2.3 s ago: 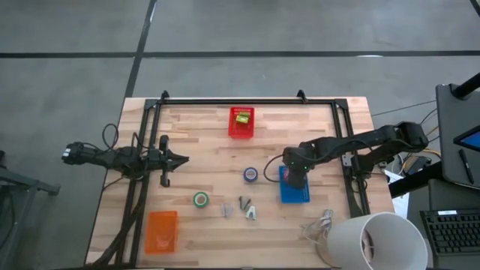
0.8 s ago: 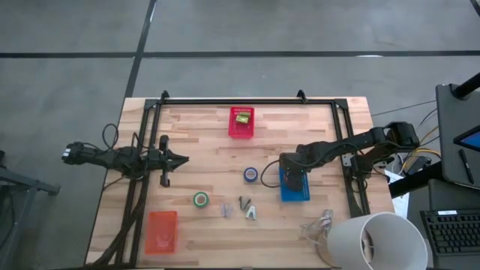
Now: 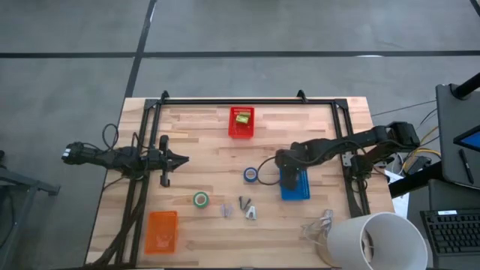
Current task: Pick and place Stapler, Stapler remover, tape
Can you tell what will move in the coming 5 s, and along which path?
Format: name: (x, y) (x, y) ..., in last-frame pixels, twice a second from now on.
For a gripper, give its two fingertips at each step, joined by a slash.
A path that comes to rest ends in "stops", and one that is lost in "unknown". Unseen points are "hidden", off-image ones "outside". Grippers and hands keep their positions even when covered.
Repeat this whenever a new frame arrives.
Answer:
robot's right gripper: (283, 174)/(285, 168) (260, 173)/(260, 168) (251, 180)/(251, 175) (252, 183)/(252, 177) (253, 182)/(253, 178) (252, 180)/(252, 179) (261, 181)/(261, 180) (277, 185)/(277, 184) (290, 189)/(291, 188) (289, 192)/(290, 191) (289, 194)/(289, 193)

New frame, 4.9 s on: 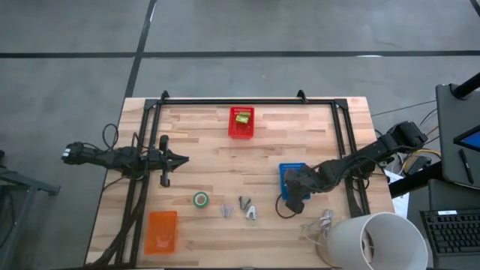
robot's right gripper: (289, 194)/(289, 193) (289, 194)/(289, 193) (289, 196)/(290, 195) (290, 197)/(290, 195) (289, 198)/(291, 193) (285, 190)/(287, 186) (272, 186)/(272, 183) (266, 175)/(266, 174) (265, 167)/(265, 167) (266, 167)/(266, 167) (264, 175)/(264, 175)

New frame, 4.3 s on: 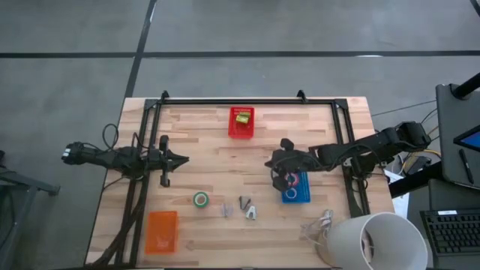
green tape roll: (200, 200) (200, 200) (200, 200) (200, 200) (200, 200) (200, 200) (203, 198) (209, 193) (215, 188) (225, 181) (228, 175)
robot's left gripper: (189, 160)/(189, 161) (189, 160)/(189, 161) (185, 152)/(185, 153) (189, 153)/(189, 153) (200, 168)/(200, 171) (199, 184)/(199, 193) (202, 188)/(202, 198) (204, 192)/(204, 196) (216, 180)/(216, 184) (227, 170)/(228, 173) (227, 166)/(227, 169)
robot's right gripper: (265, 165)/(265, 165) (266, 172)/(266, 172) (263, 180)/(263, 180) (263, 180)/(263, 180) (261, 181)/(261, 181) (261, 183)/(261, 183) (261, 183)/(261, 183) (261, 183)/(261, 183) (257, 184)/(257, 184) (250, 193)/(250, 193) (248, 190)/(247, 180)

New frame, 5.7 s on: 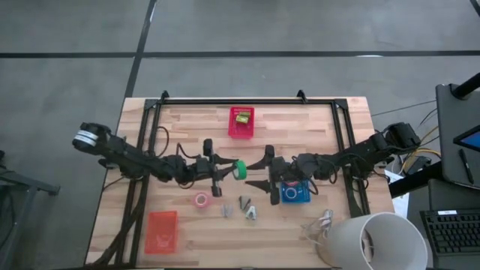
green tape roll: (239, 170) (245, 171) (248, 171) (250, 173) (258, 171) (276, 169) (285, 171) hidden hidden hidden hidden
robot's left gripper: (238, 160)/(239, 163) (246, 161)/(247, 165) (246, 161)/(247, 165) (245, 159)/(247, 167) (246, 162)/(248, 170) (246, 164)/(247, 171) (246, 165)/(247, 172) (246, 165)/(247, 172) (246, 165)/(247, 173) (246, 165)/(247, 173) (242, 167)/(243, 175)
robot's right gripper: (245, 181)/(245, 169) (246, 182)/(245, 171) (246, 181)/(245, 177) (246, 181)/(246, 178) (255, 178)/(255, 176) (272, 176)/(273, 174) (288, 178)/(289, 177) (289, 185)/(290, 184) (291, 183)/(292, 182) (289, 184)/(292, 180) (285, 184)/(288, 180)

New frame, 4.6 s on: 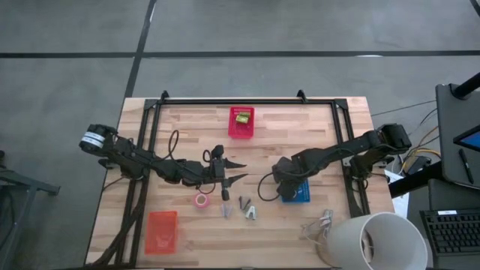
pink tape roll: (201, 200) (201, 200) (201, 200) (202, 200) (203, 200) (204, 200) (205, 200) (212, 194) (233, 184) (237, 181) (239, 178)
robot's left gripper: (246, 165)/(247, 173) (239, 167)/(240, 175) (201, 178)/(202, 184) (198, 188)/(199, 194) (201, 193)/(202, 198) (203, 193)/(204, 199) (206, 194)/(206, 198) (216, 183)/(216, 186) (234, 176)/(234, 179) (236, 171)/(236, 174) (237, 168)/(237, 172)
robot's right gripper: (289, 184)/(292, 180) (284, 184)/(287, 180) (277, 183)/(279, 179) (277, 183)/(279, 181) (277, 184)/(279, 180) (276, 182)/(278, 180) (275, 182)/(276, 180) (258, 182)/(259, 180) (250, 185)/(250, 182) (245, 190)/(245, 181) (240, 193)/(239, 181)

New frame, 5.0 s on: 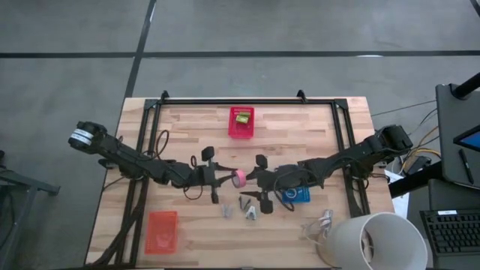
pink tape roll: (239, 178) (239, 180) (243, 177) (265, 177) hidden hidden hidden hidden hidden hidden hidden
robot's left gripper: (237, 168)/(237, 172) (237, 169)/(237, 173) (236, 167)/(237, 174) (236, 168)/(237, 174) (236, 168)/(237, 174) (236, 169)/(237, 175) (236, 169)/(237, 175) (236, 169)/(237, 175) (230, 179)/(230, 184) (220, 195)/(221, 199) (220, 196)/(223, 200)
robot's right gripper: (240, 193)/(239, 181) (239, 190)/(239, 187) (244, 186)/(244, 184) (275, 186)/(275, 185) (290, 196)/(291, 195) (292, 200)/(292, 199) (291, 201)/(293, 198) (292, 199)/(295, 194) (285, 186)/(288, 182) (271, 173)/(273, 169) (274, 169)/(275, 165)

